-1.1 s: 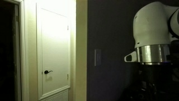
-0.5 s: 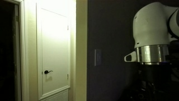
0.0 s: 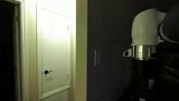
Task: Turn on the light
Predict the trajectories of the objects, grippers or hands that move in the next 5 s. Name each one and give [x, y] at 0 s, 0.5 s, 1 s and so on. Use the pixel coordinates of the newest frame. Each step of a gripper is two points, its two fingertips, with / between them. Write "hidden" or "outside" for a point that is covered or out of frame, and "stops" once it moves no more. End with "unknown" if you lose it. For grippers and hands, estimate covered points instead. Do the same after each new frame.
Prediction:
black robot gripper: outside [130, 95]/[134, 94] [129, 95]/[134, 94] [119, 79]/[125, 77] [108, 70]/[114, 69] [105, 63]/[106, 62] [104, 58]/[104, 58] [103, 57]/[103, 57] [101, 57]/[101, 56] [102, 57]/[102, 56] [108, 62]/[109, 61]

